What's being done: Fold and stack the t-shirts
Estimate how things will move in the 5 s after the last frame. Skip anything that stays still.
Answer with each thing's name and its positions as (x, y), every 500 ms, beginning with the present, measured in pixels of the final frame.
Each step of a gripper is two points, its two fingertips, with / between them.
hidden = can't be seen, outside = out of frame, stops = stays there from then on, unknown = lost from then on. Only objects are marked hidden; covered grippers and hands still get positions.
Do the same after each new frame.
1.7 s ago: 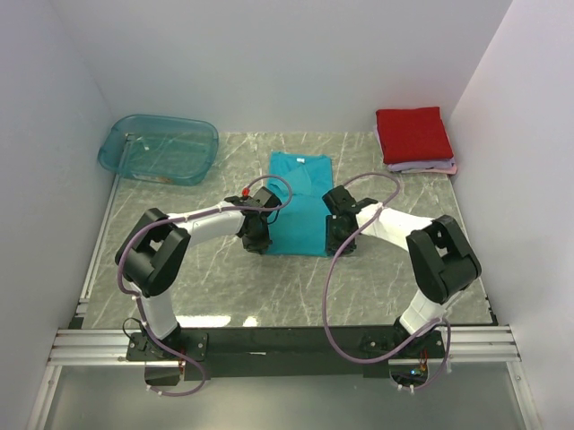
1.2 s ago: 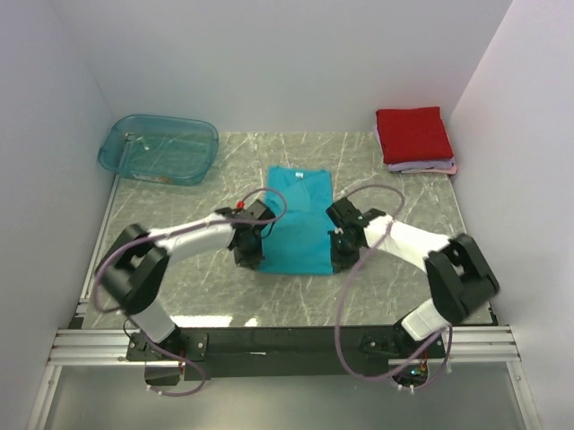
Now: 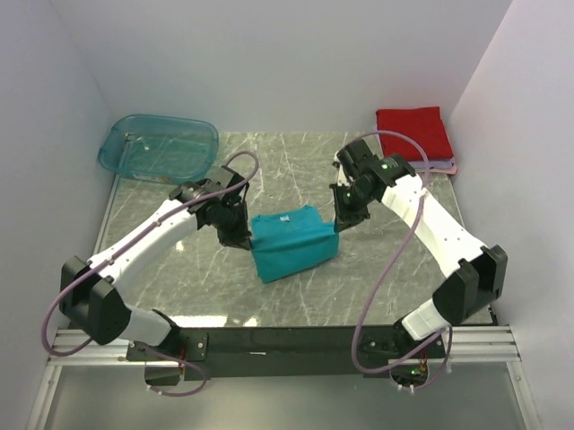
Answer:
teal t-shirt: (293, 244) (291, 239) (292, 235) (292, 234) (292, 232) (289, 228) stops
robot's left gripper: (250, 248)/(250, 248) (249, 229)/(249, 229) (251, 223)/(252, 222) (233, 219)/(258, 210) (262, 220)/(273, 217) (268, 207)/(278, 204) (262, 197)/(279, 191) (275, 218)/(282, 215) (271, 238)/(273, 237) (265, 217)/(267, 215) (256, 216)/(259, 214)
robot's right gripper: (337, 230)/(337, 230) (321, 208)/(321, 208) (322, 207)/(322, 207) (320, 206)/(329, 206) (292, 209)/(297, 209) (302, 198)/(306, 202) (307, 188)/(310, 192) (292, 218)/(294, 220) (298, 237)/(298, 237) (301, 223)/(301, 223) (313, 221)/(313, 221)

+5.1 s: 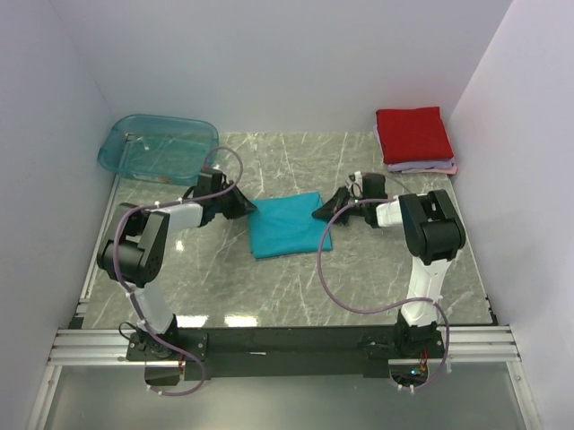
teal t-shirt: (289, 225) (289, 225) (289, 225) (289, 225) (289, 225) (289, 225) (288, 224) (288, 224) (288, 224) (288, 224) (300, 208)
robot's left gripper: (253, 210)/(256, 208) (253, 203)/(256, 202) (239, 203)/(249, 196) (262, 211)/(288, 213) (315, 244)/(327, 256) (319, 245)/(329, 256) (325, 249)/(325, 249) (320, 248)/(320, 248) (321, 244)/(321, 244) (321, 245)/(322, 246) (301, 245)/(325, 261)
robot's right gripper: (313, 214)/(313, 214) (311, 201)/(311, 201) (318, 197)/(320, 199) (347, 202)/(365, 211) (372, 230)/(392, 248) (373, 233)/(388, 253) (366, 232)/(380, 251) (343, 225)/(351, 244) (310, 217)/(318, 233) (311, 226)/(311, 226) (318, 210)/(318, 210)

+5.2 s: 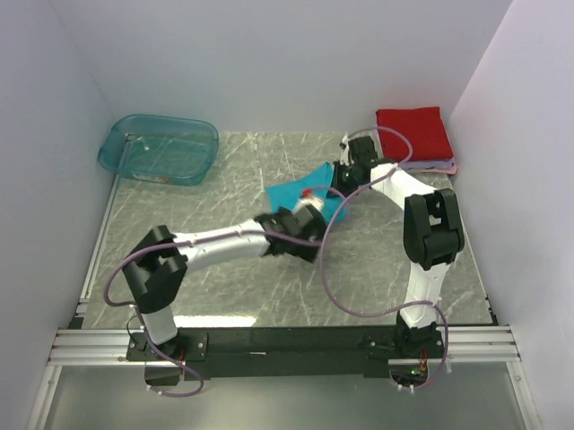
teal t-shirt: (308, 199) (345, 171) (370, 149) (385, 133) (396, 125) (406, 119) (408, 124) stops
robot's left gripper: (282, 239)/(309, 251) (200, 217)/(227, 208) (200, 230)/(227, 220) (197, 228)/(224, 218) (198, 232)/(225, 222) (200, 231)/(226, 221) (205, 231)/(231, 222) (201, 222)/(229, 214) (165, 198)/(196, 185) (110, 228)/(136, 203) (127, 241)/(151, 219)
robot's right gripper: (329, 197)/(329, 197) (364, 166)/(364, 166) (384, 133)/(384, 133) (393, 122)/(393, 122) (414, 114)/(414, 114) (433, 107)/(433, 107) (429, 119)/(446, 116) (435, 117)/(459, 120) (454, 127)/(481, 142) (432, 203)/(461, 215) (423, 215)/(452, 225)

